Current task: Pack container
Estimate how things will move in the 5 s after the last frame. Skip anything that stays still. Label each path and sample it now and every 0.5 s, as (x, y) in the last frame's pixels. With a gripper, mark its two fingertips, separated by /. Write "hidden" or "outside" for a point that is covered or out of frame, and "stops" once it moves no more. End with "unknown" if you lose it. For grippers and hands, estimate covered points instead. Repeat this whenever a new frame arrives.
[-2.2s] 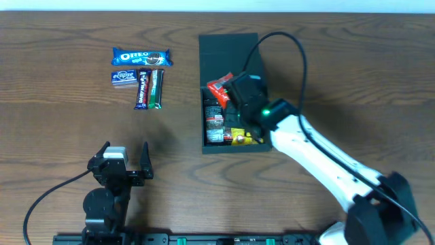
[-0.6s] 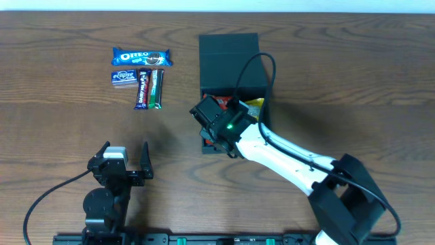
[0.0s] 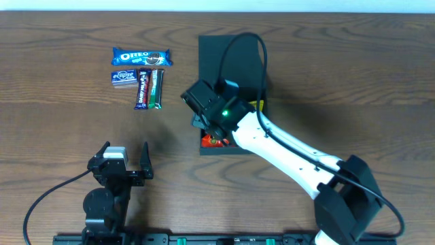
robot's left gripper: (110, 143)/(146, 143) (110, 143)/(146, 143) (110, 143)/(146, 143) (110, 143)/(146, 143) (110, 143)/(146, 143) (110, 143)/(146, 143) (110, 143)/(146, 143) (110, 143)/(146, 143) (110, 143)/(146, 143) (128, 144)/(155, 143) (126, 138)/(155, 139)
robot's right gripper: (202, 113)/(220, 118) (219, 115)/(219, 115) (214, 121)/(214, 121) (244, 99)/(244, 99) (266, 108)/(282, 109) (267, 116)/(270, 116) (267, 118)/(267, 118) (253, 105)/(285, 107) (271, 47)/(314, 42) (253, 84)/(288, 66) (251, 92)/(283, 71)

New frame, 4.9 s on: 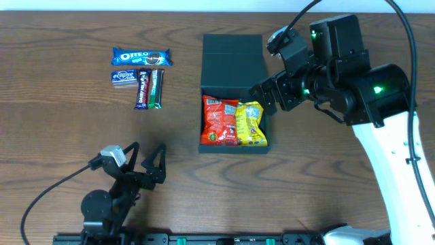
robot's left gripper: (137, 143)/(162, 145) (109, 93)/(143, 85) (120, 33)/(147, 18) (135, 49)/(156, 31) (140, 60)/(161, 40) (129, 64)/(144, 42) (132, 66)/(143, 46) (137, 67)/(147, 49) (139, 66)/(146, 53) (140, 67)/(145, 56) (136, 61)/(142, 51)
robot's right gripper: (251, 92)/(284, 72) (248, 81)/(279, 54) (248, 87)/(276, 59) (256, 85)/(285, 59) (255, 80)/(284, 53) (254, 80)/(282, 54) (253, 79)/(282, 53) (253, 77)/(282, 51) (253, 75)/(281, 49) stops

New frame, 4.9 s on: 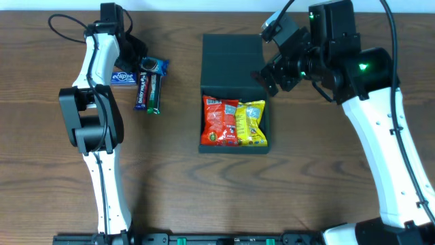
blue Oreo pack: (140, 62) (161, 59) (201, 73) (244, 100) (255, 111) (254, 115) (255, 117) stops
robot's left gripper: (139, 65)/(144, 55) (135, 43)/(144, 35) (199, 71)/(211, 69) (244, 95)/(255, 97) (252, 105)/(264, 108) (250, 109)/(262, 112) (252, 114)/(263, 116) (253, 114)/(266, 117) (246, 114)/(272, 119) (248, 111)/(249, 111) (248, 109)/(248, 109)
robot's right gripper: (253, 73)/(282, 47) (272, 63)/(304, 40) (321, 56)/(358, 43) (334, 56)/(372, 46) (334, 57)/(371, 47) stops

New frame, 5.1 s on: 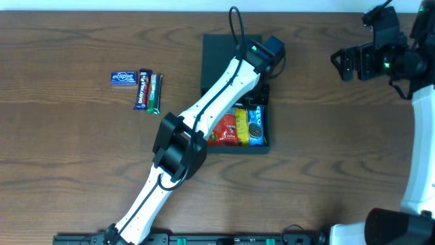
robot's left gripper: (249, 108)/(249, 108) (250, 111)/(250, 111) (251, 115)/(252, 115) (235, 95)/(235, 95) (130, 51)/(130, 51) (128, 67)/(130, 67) (128, 72)/(128, 72) (130, 72)/(139, 71) (153, 77)/(164, 77) (151, 77)/(167, 78) (152, 80)/(168, 81)
robot's right gripper: (332, 57)/(368, 47) (332, 57)/(368, 47) (332, 57)/(368, 47) (332, 57)/(369, 47) (333, 53)/(370, 43) (333, 53)/(370, 43) (335, 48)/(372, 37) (335, 46)/(372, 35) (334, 50)/(371, 40) stops

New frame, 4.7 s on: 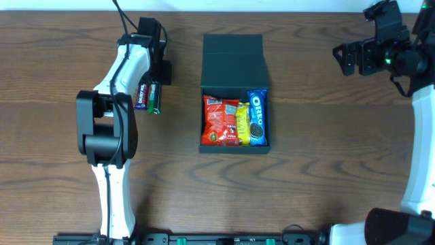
green snack bar: (154, 94) (154, 94) (154, 94) (155, 94) (156, 94) (157, 92) (168, 85) (196, 82) (226, 107) (243, 123) (242, 124)
robot's left gripper: (152, 80)/(168, 80) (152, 80)/(168, 81) (153, 82)/(168, 83) (155, 83)/(166, 84) (155, 84)/(165, 84) (157, 84)/(164, 84) (157, 61)/(164, 60) (208, 73)/(215, 73) (244, 102)/(252, 103) (243, 109)/(250, 109) (238, 110)/(254, 110)
robot's right gripper: (334, 50)/(371, 40) (334, 50)/(371, 40) (334, 50)/(371, 40) (334, 50)/(371, 40) (334, 50)/(371, 40) (334, 50)/(371, 40) (334, 50)/(371, 40) (335, 49)/(372, 38) (340, 46)/(378, 35) stops

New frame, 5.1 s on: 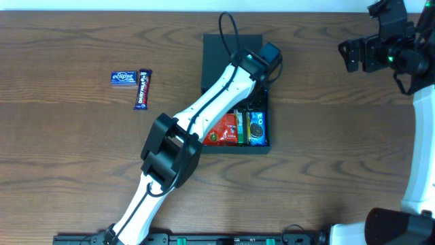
purple Dairy Milk bar: (143, 89) (143, 89) (143, 89) (143, 89) (143, 89) (143, 89) (143, 89) (143, 89) (145, 89) (149, 87) (164, 82)
robot's left gripper: (236, 110)/(254, 109) (185, 57)/(210, 56) (127, 75)/(148, 72) (137, 94)/(157, 91) (138, 86)/(159, 86) (134, 86)/(154, 86) (137, 92)/(156, 92) (139, 92)/(155, 92) (142, 92)/(152, 92) (145, 92)/(150, 92) (162, 76)/(168, 76)

